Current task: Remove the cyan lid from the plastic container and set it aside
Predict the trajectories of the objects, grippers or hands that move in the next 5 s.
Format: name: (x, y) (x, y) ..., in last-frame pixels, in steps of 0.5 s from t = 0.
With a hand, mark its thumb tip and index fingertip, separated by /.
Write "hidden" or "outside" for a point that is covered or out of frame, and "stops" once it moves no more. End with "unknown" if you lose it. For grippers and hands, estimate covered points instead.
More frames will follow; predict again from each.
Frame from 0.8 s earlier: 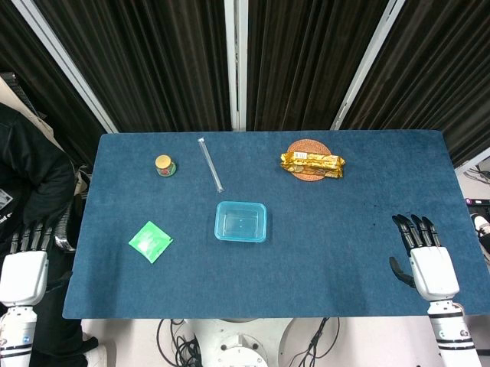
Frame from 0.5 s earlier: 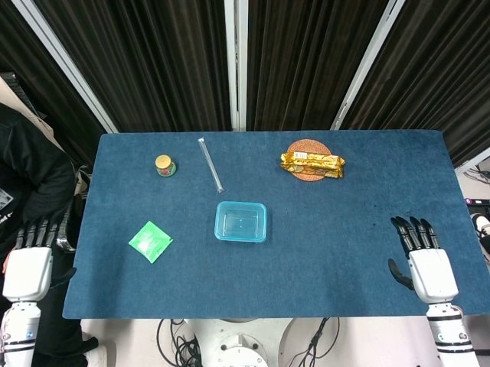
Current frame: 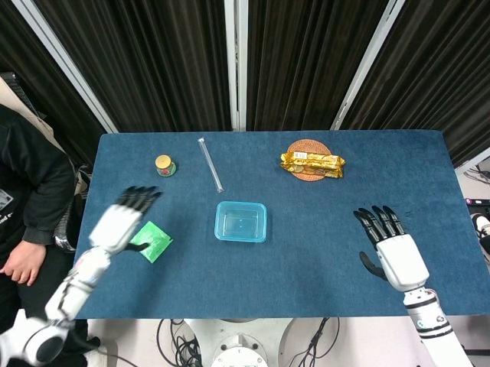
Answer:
left robot hand: (148, 245)/(162, 193) (194, 242)/(209, 193) (219, 242)/(233, 194) (228, 241)/(241, 197) (233, 241)/(244, 199) (233, 242)/(245, 199) (232, 242)/(245, 200) (231, 242)/(244, 199) (230, 241)/(243, 198) stops
right robot hand: (361, 252)/(354, 212) (356, 252)/(347, 212) (350, 251)/(341, 212) (324, 249)/(312, 212) (286, 244)/(269, 210) (269, 243)/(250, 210) (264, 244)/(246, 210) (263, 243)/(246, 209) (263, 241)/(247, 206) (261, 237)/(246, 203) (259, 235)/(244, 200)

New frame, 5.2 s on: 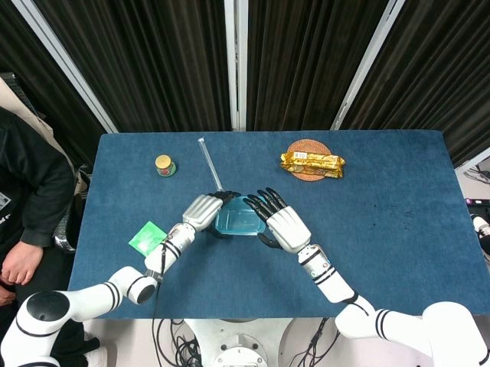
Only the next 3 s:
cyan plastic lid: (240, 215) (241, 216) (243, 218) (249, 216) (283, 214) (301, 203) (276, 189)
clear plastic container: (240, 217) (241, 219) (243, 222) (254, 230) (292, 250) stops
left robot hand: (229, 237)/(240, 194) (230, 238)/(242, 195) (226, 239)/(238, 196) (211, 234)/(221, 188) (185, 223)/(190, 173) (144, 219)/(139, 167) (138, 224)/(132, 172)
right robot hand: (258, 234)/(243, 200) (260, 231)/(246, 204) (265, 230)/(256, 221) (271, 218)/(263, 212) (298, 199)/(292, 196) (314, 191)/(306, 191) (280, 195)/(276, 147)

